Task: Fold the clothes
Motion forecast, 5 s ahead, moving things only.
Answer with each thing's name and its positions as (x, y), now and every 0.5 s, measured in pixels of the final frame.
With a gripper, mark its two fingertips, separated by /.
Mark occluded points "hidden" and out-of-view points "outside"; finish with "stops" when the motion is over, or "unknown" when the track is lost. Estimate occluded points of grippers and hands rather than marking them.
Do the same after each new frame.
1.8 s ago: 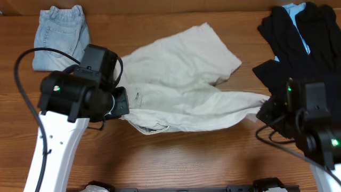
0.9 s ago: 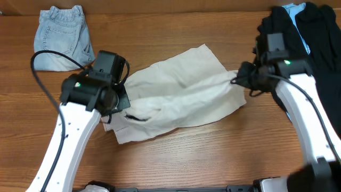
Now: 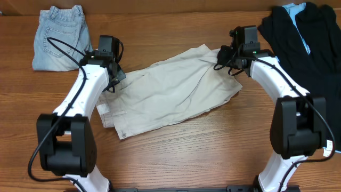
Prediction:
beige shorts: (169, 92) (168, 92) (168, 92) (168, 93) (176, 97) (189, 101) (189, 101) (191, 101) (199, 100) (170, 82) (163, 77)
robot's left gripper: (108, 81)/(109, 81) (86, 87)/(109, 75) (91, 81)/(116, 72) (92, 79)/(117, 71) (100, 80)/(125, 74) (109, 101)/(133, 94) (117, 106)/(139, 102) (124, 107)/(142, 106) (144, 103)/(144, 103) (114, 77)/(115, 77) (118, 66)/(119, 66)
robot's right gripper: (218, 57)/(224, 59) (220, 70)/(241, 77) (222, 82)/(240, 87) (232, 90)/(235, 91) (250, 114)/(251, 115) (253, 115)/(261, 121) (252, 95)/(267, 105) (252, 93)/(267, 103) (245, 74)/(258, 83) (238, 74)/(243, 76) (217, 80)/(217, 80)

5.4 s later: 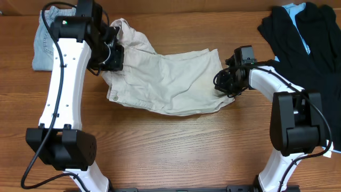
beige shorts: (163, 76) (159, 75) (159, 80) (157, 77) (169, 80) (184, 85) (186, 86) (188, 88) (190, 88) stops
robot's left gripper: (119, 68)/(120, 68) (113, 58)/(114, 59) (114, 62)/(114, 62) (111, 58)/(112, 58) (148, 61)/(149, 61) (179, 73)/(180, 73) (187, 74)/(208, 82) (177, 77)/(198, 86) (176, 74)/(196, 86) (184, 63)/(203, 76) (203, 89)/(204, 90)
robot's right gripper: (217, 89)/(217, 89) (213, 101)/(213, 101) (211, 104)/(211, 104) (216, 95)/(216, 95) (214, 94)/(215, 94) (214, 94)/(214, 94) (216, 94)/(216, 94) (260, 74)/(263, 76) (260, 77)/(264, 80) (261, 77)/(266, 80) (262, 77)/(268, 81)

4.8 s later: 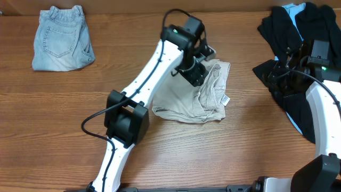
beige shorts: (191, 88) (191, 88) (191, 88) (191, 88) (191, 88) (188, 84) (184, 78) (176, 69) stops
robot's left gripper: (191, 74)/(203, 84) (210, 90)/(211, 90) (206, 73)/(216, 83) (183, 61)/(202, 76) (174, 70)/(193, 85) (169, 91)/(187, 104) (156, 76)/(174, 89) (179, 48)/(199, 63) (188, 65)/(205, 80) (201, 69)/(214, 88) (197, 68)/(214, 83)
robot's right gripper: (262, 77)/(267, 81) (262, 77)/(268, 81) (261, 79)/(268, 83) (254, 77)/(274, 91) (254, 76)/(274, 91) (254, 75)/(275, 90) (254, 74)/(275, 89) (255, 72)/(275, 87) (257, 73)/(279, 87) stops

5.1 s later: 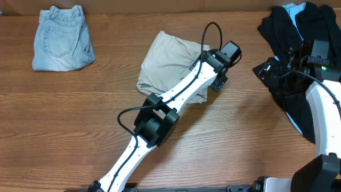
beige shorts: (176, 69) (176, 69) (174, 68) (168, 43) (88, 29) (49, 22) (36, 20) (27, 20) (32, 29) (56, 33) (58, 33)
robot's left gripper: (197, 68)/(213, 81) (197, 71)/(209, 79) (199, 74)/(200, 74) (173, 26)/(174, 27) outside outside outside/(25, 0) (7, 7)/(8, 7) (30, 7)/(31, 7) (81, 15)/(96, 19) outside
robot's right gripper: (258, 73)/(279, 87) (258, 72)/(279, 87) (258, 72)/(279, 86) (258, 71)/(279, 85) (258, 69)/(279, 83) (258, 68)/(279, 82) stops

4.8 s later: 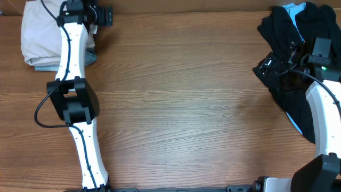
robot's left gripper: (85, 10)/(109, 12) outside (55, 28)/(77, 25) (52, 1)/outside outside outside stops
robot's right gripper: (258, 66)/(279, 80) (258, 66)/(279, 80) (259, 67)/(280, 80) (287, 31)/(317, 43) (331, 53)/outside (312, 86)/outside (286, 77)/(325, 82) (253, 103)/(283, 103) (248, 107)/(275, 107) stops

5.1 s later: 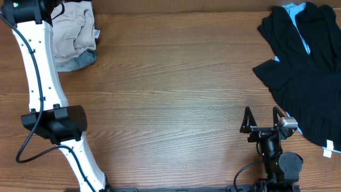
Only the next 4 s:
robot's left gripper: outside outside (79, 51)/(111, 54) (94, 98)/(124, 105) (95, 107)/(124, 113) (95, 111)/(124, 116) stops

